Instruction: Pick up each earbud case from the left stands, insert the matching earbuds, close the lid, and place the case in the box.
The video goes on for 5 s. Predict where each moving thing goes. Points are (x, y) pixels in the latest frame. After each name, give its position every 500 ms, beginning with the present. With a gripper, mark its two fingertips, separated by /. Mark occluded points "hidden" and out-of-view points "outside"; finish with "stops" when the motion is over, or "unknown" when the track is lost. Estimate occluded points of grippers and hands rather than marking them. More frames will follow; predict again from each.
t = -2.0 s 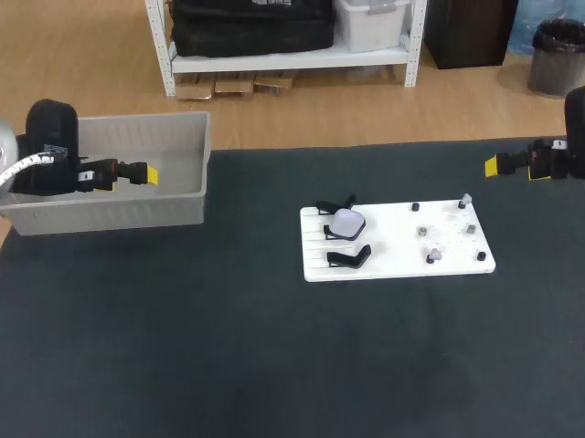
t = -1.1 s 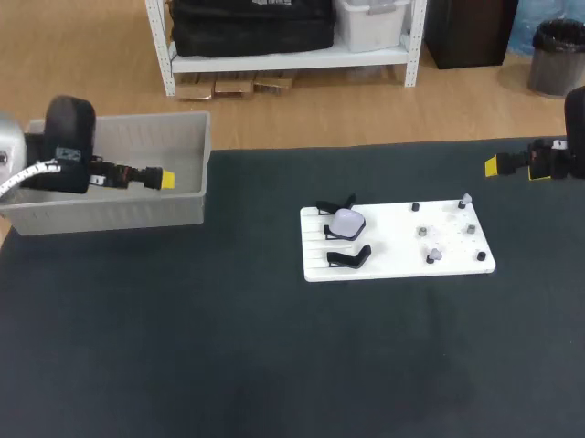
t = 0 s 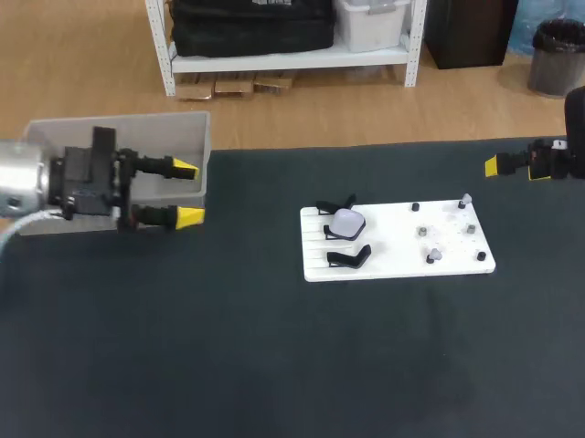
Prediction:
lavender earbud case: (346, 223) (346, 223) (346, 223) (346, 223) (346, 223) (346, 223) (346, 223) (346, 223) (347, 222) (347, 214) (346, 205)
robot's left gripper: (197, 174)/(202, 212) (259, 189)/(266, 226) (270, 187)/(276, 223) (295, 196)/(302, 232) (312, 197)/(317, 234) (324, 203)/(333, 238) (332, 206)/(341, 240) (338, 212)/(344, 239) (342, 218)/(346, 235) (345, 223)/(347, 233) (345, 219)/(347, 228)

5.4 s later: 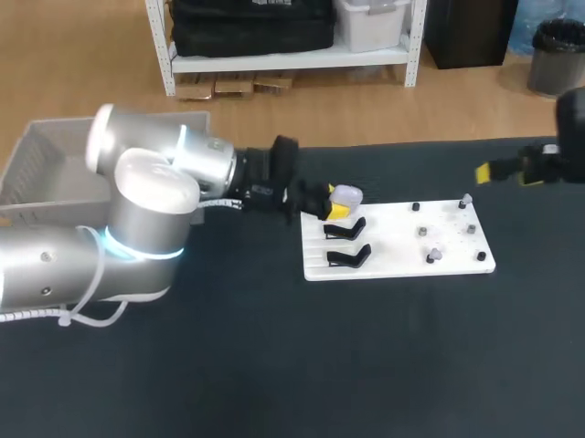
lavender earbud case: (346, 198) (360, 176) (370, 181) (374, 183) (367, 176) (361, 167) (357, 163) stops
robot's left gripper: (345, 201)/(347, 210) (360, 178)/(361, 189) (369, 183)/(370, 194) (374, 191)/(374, 203) (369, 181)/(370, 192) (365, 170)/(365, 180) (360, 165)/(361, 175) stops
robot's right gripper: (478, 181)/(518, 183) (403, 201)/(443, 197) (388, 198)/(427, 195) (392, 189)/(430, 185) (437, 192)/(481, 181) (451, 206)/(499, 191) (447, 207)/(495, 191) (455, 208)/(481, 199) (456, 209)/(479, 202) (460, 208)/(478, 203) (466, 208)/(474, 206)

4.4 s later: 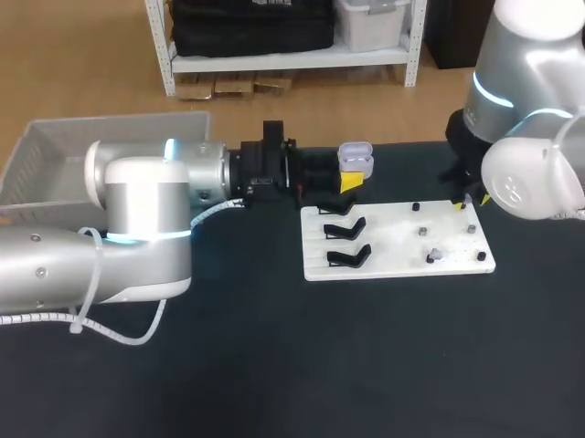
lavender earbud: (466, 200) (468, 200) (471, 188) (456, 175) (440, 166) (414, 161) (392, 156) (372, 151) (360, 148) stops
robot's right gripper: (459, 209)/(478, 203) (464, 208)/(474, 205) (467, 194)/(475, 192) (452, 183)/(462, 180) (435, 172)/(446, 168) (413, 169)/(424, 167) (378, 158)/(388, 160) (368, 144)/(377, 147) (361, 154)/(369, 158) stops

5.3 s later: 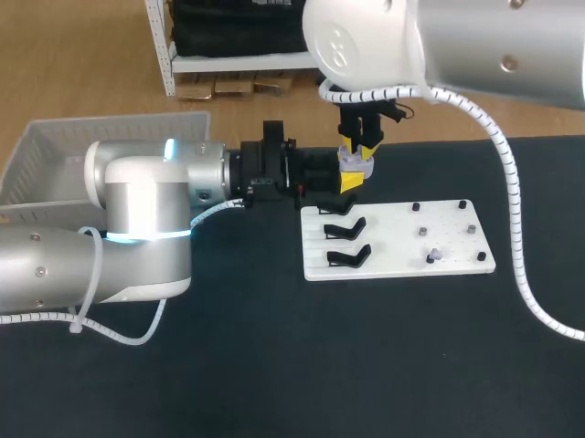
robot's right gripper: (359, 156)/(367, 160) (361, 159)/(369, 163) (357, 159)/(370, 166) (343, 150)/(381, 165) (358, 176)/(416, 199) (370, 183)/(429, 211) (397, 215)/(456, 239) (412, 245)/(466, 272) (421, 254)/(454, 270) (423, 260)/(445, 270) (423, 258)/(443, 267)

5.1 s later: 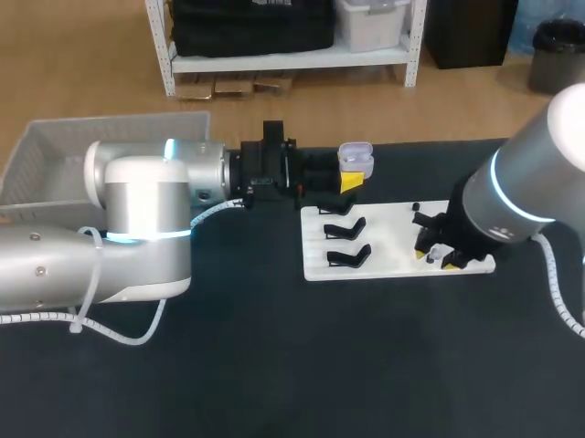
lavender earbud: (435, 255) (435, 255) (435, 255) (436, 255) (436, 248) (431, 228) (402, 181) (376, 167) (350, 153) stops
robot's right gripper: (423, 258)/(443, 266) (427, 258)/(440, 263) (429, 260)/(441, 265) (430, 259)/(443, 265) (431, 257)/(440, 261) (426, 234)/(436, 235) (393, 180)/(404, 178) (360, 155)/(370, 152) (344, 155)/(353, 153) stops

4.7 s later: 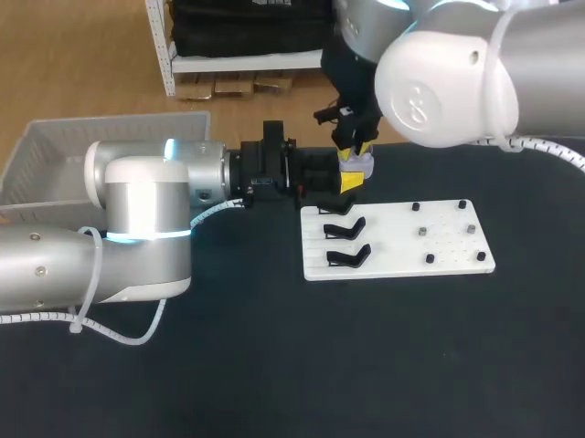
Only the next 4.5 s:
lavender earbud case: (356, 162) (356, 162) (356, 162) (356, 162) (356, 162) (356, 162) (356, 162) (340, 156) (325, 150) (310, 143)
robot's left gripper: (360, 166)/(362, 176) (360, 166)/(362, 176) (360, 167)/(362, 177) (360, 166)/(362, 176) (360, 166)/(362, 176) (360, 166)/(362, 176) (360, 166)/(362, 176) (360, 166)/(362, 176) (360, 166)/(362, 176) (314, 142)/(316, 152)
robot's right gripper: (347, 157)/(356, 154) (347, 159)/(356, 156) (347, 162)/(356, 159) (345, 163)/(357, 158) (345, 164)/(360, 158) (339, 147)/(354, 142) (350, 125)/(369, 123) (354, 144)/(373, 142) (353, 139)/(375, 139) (376, 131)/(426, 147)

